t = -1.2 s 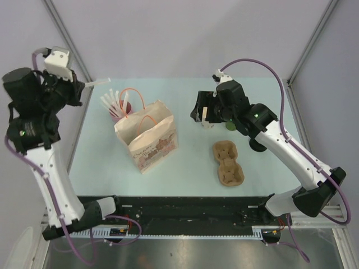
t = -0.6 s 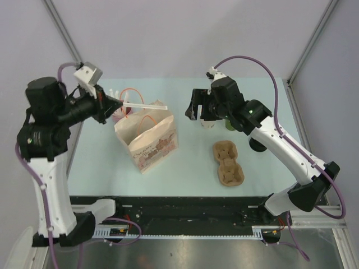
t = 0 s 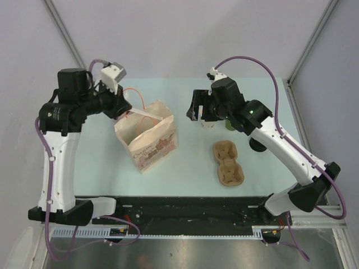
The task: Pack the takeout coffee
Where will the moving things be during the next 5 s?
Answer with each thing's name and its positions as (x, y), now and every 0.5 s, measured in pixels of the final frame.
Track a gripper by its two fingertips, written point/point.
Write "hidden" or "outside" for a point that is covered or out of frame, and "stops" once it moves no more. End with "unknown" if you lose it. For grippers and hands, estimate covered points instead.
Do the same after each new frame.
white wrapped straw: hidden (112, 111) (112, 111) (112, 111) (112, 111) (112, 111) (113, 109) (109, 93) (107, 81) (136, 112) (142, 121)
robot's left gripper: (130, 105)/(131, 106) (81, 80)/(97, 81) (98, 112)/(109, 112) (108, 111)/(112, 111) (100, 107)/(108, 108) (102, 108)/(109, 109) (106, 108)/(106, 108) (93, 94)/(93, 94) (83, 89)/(83, 89) (120, 112)/(120, 112) (122, 100)/(134, 116)
robot's right gripper: (188, 114)/(204, 113) (188, 114)/(204, 114) (188, 119)/(204, 118) (194, 122)/(211, 121) (195, 121)/(212, 121) (196, 121)/(212, 120) (196, 120)/(213, 120) (197, 119)/(213, 119) (193, 116)/(210, 115) (192, 117)/(208, 116) (198, 116)/(216, 115)

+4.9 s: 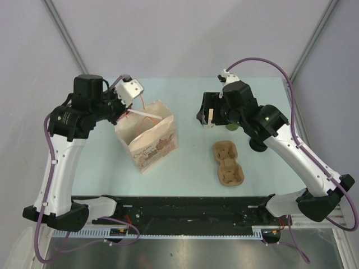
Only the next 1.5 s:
white wrapped straw: (144, 114) (139, 135) (136, 137) (136, 137)
robot's left gripper: (125, 108)/(125, 108) (109, 93)/(130, 108) (80, 129)/(103, 126) (90, 141)/(110, 137)
robot's right gripper: (198, 116)/(215, 115) (202, 114)/(223, 113) (239, 114)/(260, 118) (252, 117)/(273, 125)

